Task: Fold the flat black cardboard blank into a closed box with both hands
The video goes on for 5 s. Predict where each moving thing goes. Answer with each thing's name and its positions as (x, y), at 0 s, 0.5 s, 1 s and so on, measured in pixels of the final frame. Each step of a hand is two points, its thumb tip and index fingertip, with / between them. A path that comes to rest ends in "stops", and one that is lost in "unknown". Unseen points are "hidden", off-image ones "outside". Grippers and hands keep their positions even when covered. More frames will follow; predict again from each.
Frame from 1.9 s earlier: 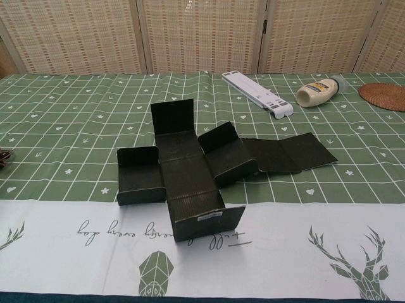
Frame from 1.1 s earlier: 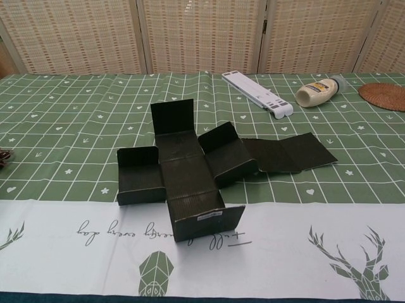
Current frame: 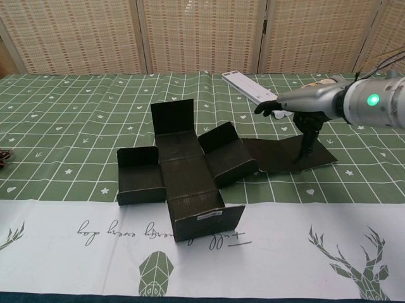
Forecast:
black cardboard box: (209, 170) (209, 170) (208, 169) (208, 167) (208, 165) (207, 165) (202, 160) (202, 162) (205, 167) (210, 170) (214, 175)
left robot hand: outside outside outside outside (75, 157)/(106, 97) (94, 162)/(123, 105) (111, 166)/(142, 110) (116, 172)/(149, 112) (134, 175)/(163, 110) (152, 178)/(173, 109) (164, 181)/(181, 114)
right robot hand: (294, 162)/(255, 112) (273, 175)/(240, 131) (271, 172)/(243, 134) (271, 170)/(245, 131) (270, 168)/(244, 127) (268, 166)/(241, 124) (261, 162)/(235, 116) (256, 163)/(230, 118) (255, 167)/(229, 122) (260, 168)/(226, 126) (263, 166)/(220, 128)

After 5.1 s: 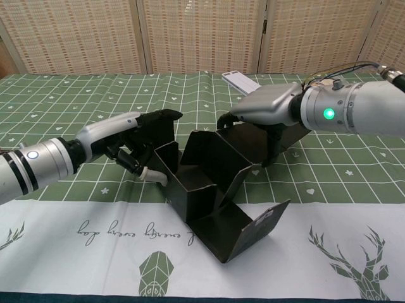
black cardboard box: (214, 176) (215, 181) (215, 183) (214, 182) (211, 183) (209, 182) (207, 181) (191, 168) (171, 133) (155, 95) (153, 86)
left robot hand: (166, 182)/(182, 116) (170, 186)/(184, 128) (171, 196)/(189, 139) (175, 201)/(192, 146) (177, 202)/(190, 154) (178, 203)/(189, 158) (177, 203)/(188, 157) (159, 177)/(173, 140) (140, 130)/(156, 109) (126, 77)/(142, 74) (124, 65)/(140, 67)
right robot hand: (264, 165)/(219, 129) (266, 165)/(213, 133) (265, 163)/(208, 134) (261, 158)/(200, 132) (256, 157)/(195, 132) (249, 155)/(179, 123) (245, 158)/(177, 123) (258, 136)/(199, 71) (292, 129)/(250, 45) (293, 130)/(266, 34) (245, 119)/(235, 21)

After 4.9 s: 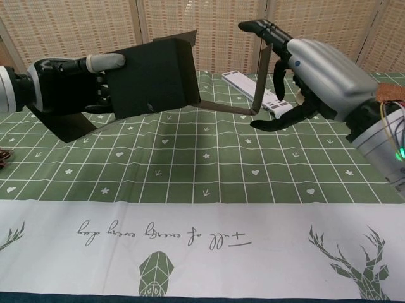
black cardboard box: (153, 83) (151, 97) (156, 118) (167, 137) (178, 155) (184, 160) (186, 161) (187, 163) (188, 165) (189, 166) (191, 168)
left robot hand: (123, 60)/(139, 64) (124, 87)/(142, 78) (137, 118)/(152, 91) (152, 153)/(164, 112) (161, 190)/(175, 140) (163, 200)/(178, 144) (166, 202)/(181, 144) (167, 203)/(182, 145) (168, 204)/(184, 147) (170, 205)/(185, 148) (171, 206)/(186, 149)
right robot hand: (251, 124)/(239, 26) (222, 101)/(220, 0) (217, 114)/(183, 13) (207, 147)/(159, 72) (213, 180)/(155, 121) (217, 190)/(160, 140) (219, 194)/(165, 151) (220, 197)/(167, 157) (222, 200)/(171, 161) (224, 202)/(172, 164) (225, 206)/(181, 177)

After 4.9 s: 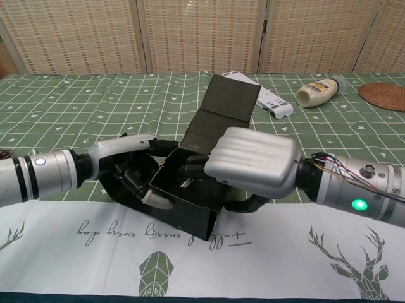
black cardboard box: (190, 168) (191, 169) (191, 171) (192, 171) (189, 165) (190, 164) (185, 164) (169, 163) (167, 165) (167, 165) (164, 163)
left robot hand: (171, 205)/(186, 149) (172, 207)/(187, 150) (174, 210)/(188, 152) (176, 208)/(189, 151) (174, 199)/(184, 141) (155, 183)/(169, 123) (136, 169)/(154, 107) (122, 163)/(141, 101) (121, 159)/(139, 98) (119, 157)/(138, 95) (106, 145)/(123, 85)
right robot hand: (225, 205)/(178, 173) (225, 209)/(196, 193) (226, 210)/(196, 196) (231, 203)/(204, 191) (243, 187)/(184, 153) (264, 186)/(214, 146) (266, 175)/(225, 134) (225, 149)/(190, 112) (232, 163)/(205, 115) (230, 188)/(211, 129) (205, 191)/(193, 135)

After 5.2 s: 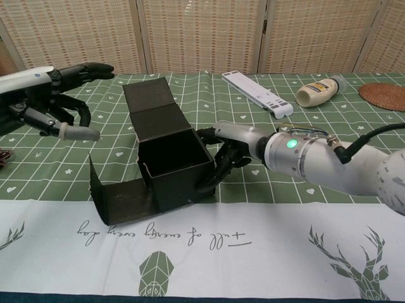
black cardboard box: (161, 160) (193, 107) (221, 69) (213, 76) (209, 95) (202, 111) (197, 128) (192, 141) (191, 146) stops
left robot hand: (99, 135)/(114, 76) (87, 114)/(91, 46) (107, 109)/(106, 28) (142, 103)/(143, 9) (162, 100)/(171, 1) (170, 119)/(192, 20) (168, 147)/(198, 73) (161, 182)/(189, 121) (156, 195)/(187, 137) (156, 206)/(183, 153) (158, 209)/(183, 159)
right robot hand: (197, 189)/(189, 136) (222, 141)/(228, 103) (240, 106)/(255, 84) (230, 114)/(247, 91) (220, 133)/(233, 101) (212, 149)/(221, 110) (208, 166)/(214, 122) (205, 181)/(211, 136) (206, 187)/(209, 139) (206, 191)/(208, 139) (206, 191)/(207, 139)

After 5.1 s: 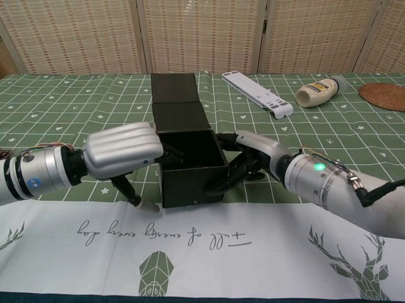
black cardboard box: (189, 146) (192, 140) (201, 131) (196, 127) (190, 138) (189, 141) (189, 141) (189, 141) (192, 138) (194, 134) (194, 131)
left robot hand: (158, 209)/(183, 160) (154, 202)/(182, 147) (146, 189)/(188, 119) (133, 161)/(161, 76) (120, 157)/(141, 70) (121, 167)/(137, 95) (129, 173)/(129, 122) (153, 184)/(146, 139) (171, 177)/(159, 137) (179, 173)/(169, 137) (182, 167)/(172, 133)
right robot hand: (206, 191)/(207, 139) (206, 184)/(211, 134) (216, 174)/(221, 126) (211, 169)/(218, 118) (210, 180)/(214, 126) (228, 167)/(228, 109) (273, 94)/(272, 32) (290, 84)/(287, 20) (300, 86)/(298, 25) (303, 85)/(302, 26) (304, 84)/(303, 26)

